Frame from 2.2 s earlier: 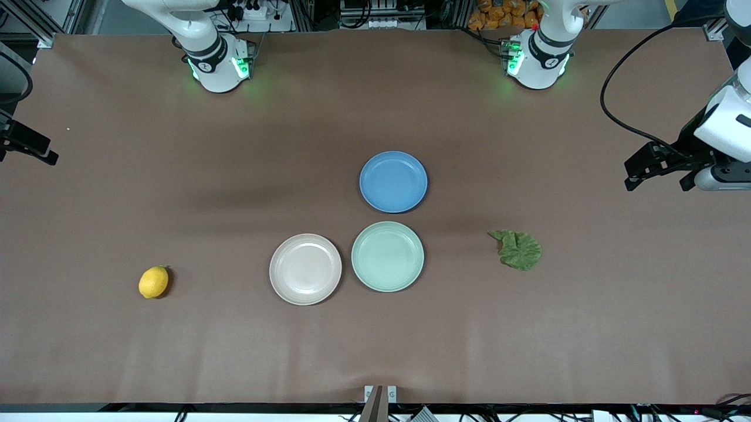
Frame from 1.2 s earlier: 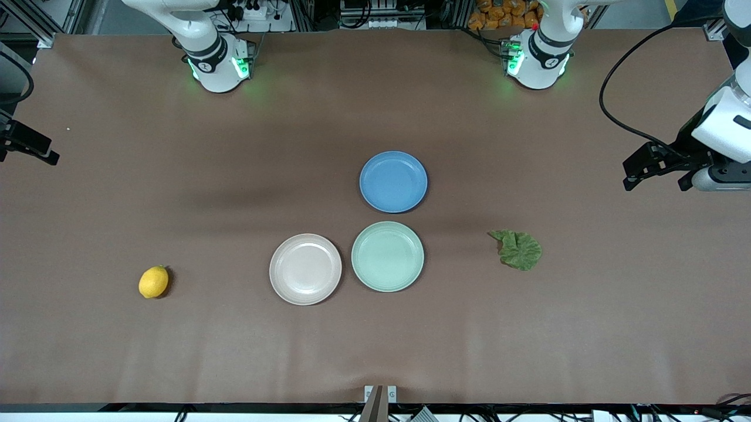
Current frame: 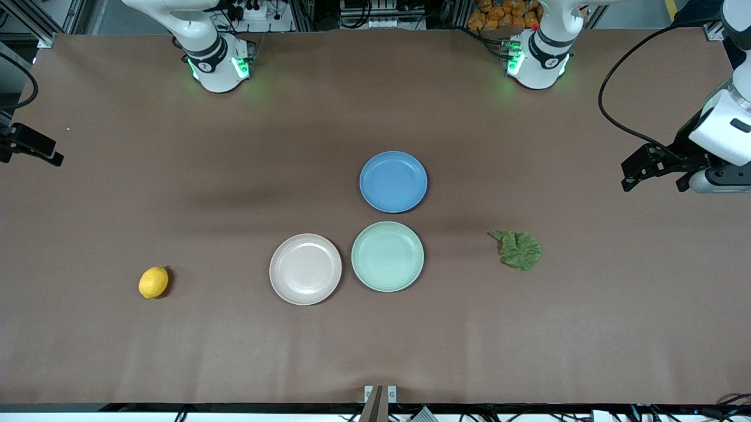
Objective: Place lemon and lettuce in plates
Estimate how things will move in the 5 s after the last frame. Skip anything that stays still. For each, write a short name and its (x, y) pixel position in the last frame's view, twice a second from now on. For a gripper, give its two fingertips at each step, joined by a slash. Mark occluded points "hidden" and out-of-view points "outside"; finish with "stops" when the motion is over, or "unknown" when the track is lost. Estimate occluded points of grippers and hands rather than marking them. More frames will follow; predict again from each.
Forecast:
robot's left gripper: (626, 188)/(675, 188) (623, 190)/(672, 190) (613, 196)/(661, 196) (599, 205)/(644, 205) (577, 223)/(618, 224) (543, 242)/(580, 241) (513, 252)/(546, 250) (506, 256)/(537, 254) (498, 257)/(527, 254) (499, 256)/(524, 254) (506, 256)/(510, 256)
robot's right gripper: (12, 159)/(60, 162) (17, 158)/(63, 161) (22, 157)/(69, 160) (31, 162)/(76, 165) (42, 173)/(85, 177) (43, 175)/(86, 179) (49, 190)/(91, 194) (65, 204)/(105, 207) (83, 217)/(121, 220) (98, 241)/(133, 245) (110, 257)/(144, 261)

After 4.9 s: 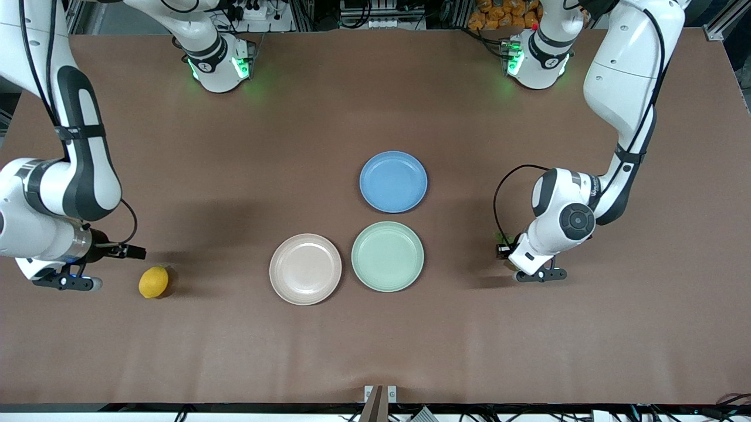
yellow lemon: (154, 282) (154, 282) (154, 282) (154, 282) (154, 282) (153, 282) (152, 282) (167, 282) (195, 280) (243, 275) (271, 273)
green lettuce leaf: (515, 251) (514, 252) (508, 252) (501, 251) (495, 251) (462, 254) (429, 258) (399, 259) (392, 261) stops
robot's left gripper: (503, 256)/(514, 255) (507, 256)/(510, 256) (518, 256)/(522, 256) (520, 262)/(523, 262) (490, 263)/(493, 262) (446, 262)/(449, 261) (421, 267)/(425, 266) (395, 268)/(398, 267) (388, 271)/(390, 270) (383, 269)/(387, 267) (375, 274)/(396, 265)
robot's right gripper: (109, 251)/(142, 255) (129, 272)/(161, 275) (126, 277)/(158, 280) (130, 277)/(161, 281) (136, 276)/(165, 281) (140, 276)/(166, 280) (143, 278)/(163, 280) (157, 278)/(178, 279) (185, 275)/(206, 278) (237, 266)/(257, 273) (278, 259)/(297, 269)

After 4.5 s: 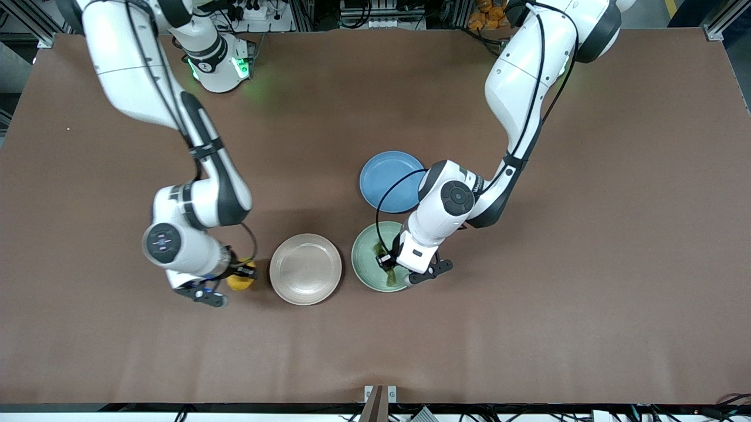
yellow lemon: (242, 275) (269, 273) (297, 270) (308, 270) stops
robot's left gripper: (383, 269)/(386, 267) (375, 273)/(396, 266) (372, 272)/(399, 260) (386, 265)/(414, 252) (405, 261)/(435, 249) (433, 259)/(463, 249) (466, 256)/(497, 249) (500, 251)/(531, 245) (516, 245)/(546, 238) (524, 239)/(554, 233) (524, 237)/(554, 231)
robot's right gripper: (234, 267)/(255, 273) (276, 259)/(295, 269) (298, 259)/(316, 270) (295, 257)/(320, 273) (269, 270)/(295, 285) (234, 273)/(264, 284) (212, 267)/(244, 278) (164, 247)/(201, 256) (117, 228)/(157, 236) (120, 231)/(159, 237) (142, 232)/(177, 237)

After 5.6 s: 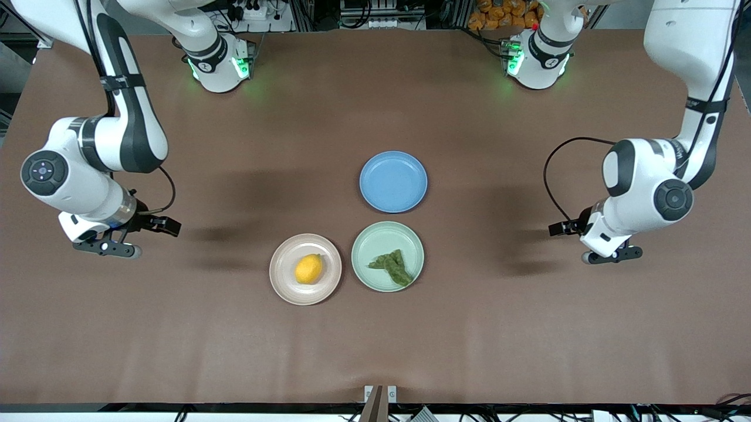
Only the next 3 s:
robot's left gripper: (552, 233)/(583, 228) (552, 220)/(584, 216) (558, 198)/(594, 195) (567, 181)/(605, 180) (578, 176)/(620, 177) (606, 159)/(654, 160) (622, 156)/(672, 156)
robot's right gripper: (140, 228)/(174, 233) (131, 227)/(165, 230) (122, 215)/(157, 219) (113, 195)/(150, 200) (104, 187)/(141, 193) (93, 189)/(132, 195) (63, 182)/(104, 189)

